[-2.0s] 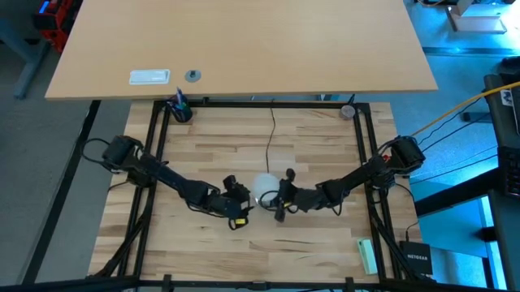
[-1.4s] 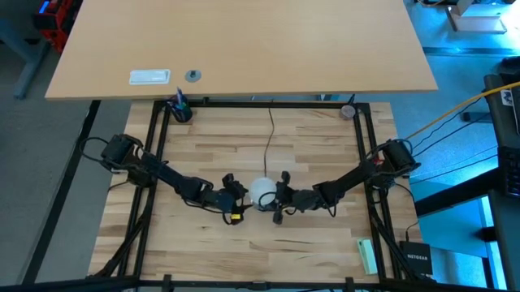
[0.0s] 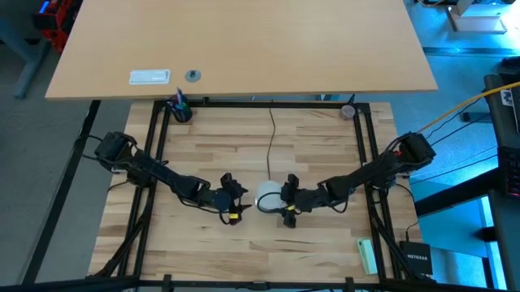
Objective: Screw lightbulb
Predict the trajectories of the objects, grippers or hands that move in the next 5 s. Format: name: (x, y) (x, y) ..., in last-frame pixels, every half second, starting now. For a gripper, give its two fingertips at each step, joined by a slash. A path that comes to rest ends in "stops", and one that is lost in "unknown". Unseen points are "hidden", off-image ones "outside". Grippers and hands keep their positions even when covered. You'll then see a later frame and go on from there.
white light bulb: (270, 196) (275, 195) (275, 195) (275, 194) (275, 194) (275, 194) (275, 194) (275, 192) (274, 184) (270, 172) (266, 168)
chrome lamp socket with cord: (270, 202) (274, 202) (274, 202) (273, 202) (273, 202) (273, 202) (273, 202) (273, 201) (273, 196) (271, 190) (269, 189)
robot's left gripper: (248, 191)/(252, 204) (248, 191)/(251, 203) (248, 190)/(252, 202) (248, 190)/(252, 202) (248, 189)/(252, 202) (258, 189)/(261, 202) (270, 193)/(273, 206) (276, 192)/(279, 204) (277, 191)/(279, 199) (268, 171)/(272, 178) (266, 169)/(271, 176)
robot's right gripper: (269, 209)/(271, 196) (275, 206)/(277, 192) (275, 207)/(277, 193) (274, 204)/(278, 188) (294, 213)/(296, 195) (294, 217)/(295, 199) (293, 217)/(293, 198) (293, 217)/(294, 198) (293, 215)/(294, 196) (288, 210)/(291, 192) (267, 172)/(277, 156)

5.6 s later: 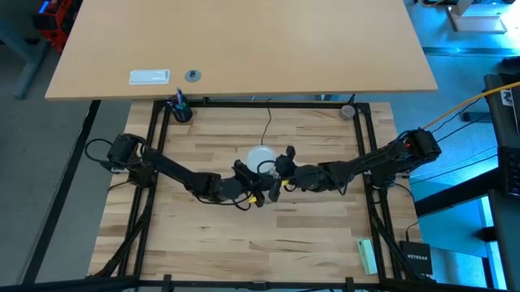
white light bulb: (262, 164) (268, 181) (272, 190) (268, 174) (265, 170) (267, 181) (271, 187) (267, 178) (262, 169) (264, 190) (267, 197)
chrome lamp socket with cord: (266, 188) (269, 203) (272, 210) (271, 195) (268, 192) (269, 198) (272, 206) (269, 198) (266, 191) (269, 209) (270, 216)
robot's left gripper: (268, 172)/(272, 178) (277, 191)/(278, 200) (278, 205)/(276, 215) (274, 177)/(277, 185) (271, 175)/(275, 182) (277, 205)/(275, 215) (276, 200)/(275, 209) (267, 170)/(272, 178) (269, 175)/(272, 184) (275, 215)/(271, 224) (275, 192)/(276, 201)
robot's right gripper: (256, 172)/(261, 162) (263, 192)/(262, 183) (268, 207)/(264, 198) (277, 179)/(284, 161) (260, 172)/(266, 160) (272, 214)/(267, 206) (272, 205)/(267, 189) (263, 174)/(272, 156) (260, 173)/(262, 166) (273, 221)/(267, 214) (278, 196)/(278, 176)

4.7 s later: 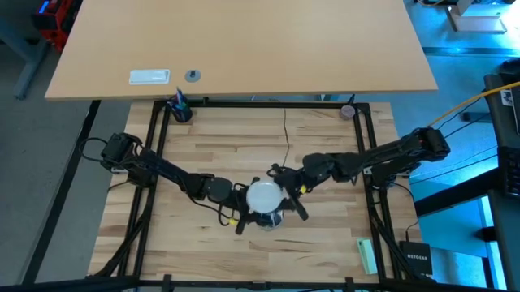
white light bulb: (265, 198) (268, 196) (271, 194) (275, 192) (279, 189) (283, 186) hidden (309, 185) (310, 188) (309, 192) (309, 193)
chrome lamp socket with cord: (270, 217) (269, 215) (269, 213) (268, 209) (267, 200) (265, 191) stops
robot's left gripper: (275, 211)/(272, 221) (269, 174)/(272, 183) (269, 174)/(273, 182) (274, 215)/(270, 225) (270, 190)/(271, 200) (271, 187)/(272, 196) (259, 184)/(260, 198) (252, 180)/(255, 194) (251, 175)/(255, 189) (234, 157)/(236, 172) (223, 155)/(226, 170)
robot's right gripper: (264, 209)/(261, 201) (271, 183)/(278, 164) (259, 171)/(263, 163) (281, 228)/(273, 221) (277, 200)/(276, 193) (284, 199)/(285, 192) (298, 195)/(300, 189) (316, 193)/(318, 187) (323, 194)/(327, 177) (310, 179)/(311, 160) (319, 176)/(318, 157)

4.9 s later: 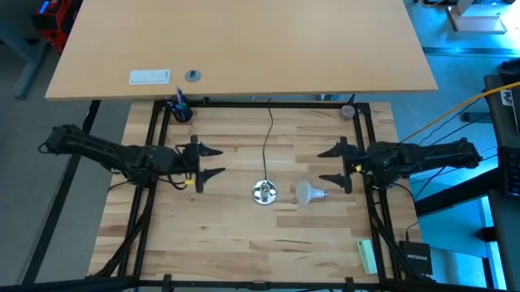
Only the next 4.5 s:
robot's left gripper: (223, 154)/(226, 169) (217, 162)/(217, 177) (209, 161)/(208, 175) (201, 154)/(202, 167) stops

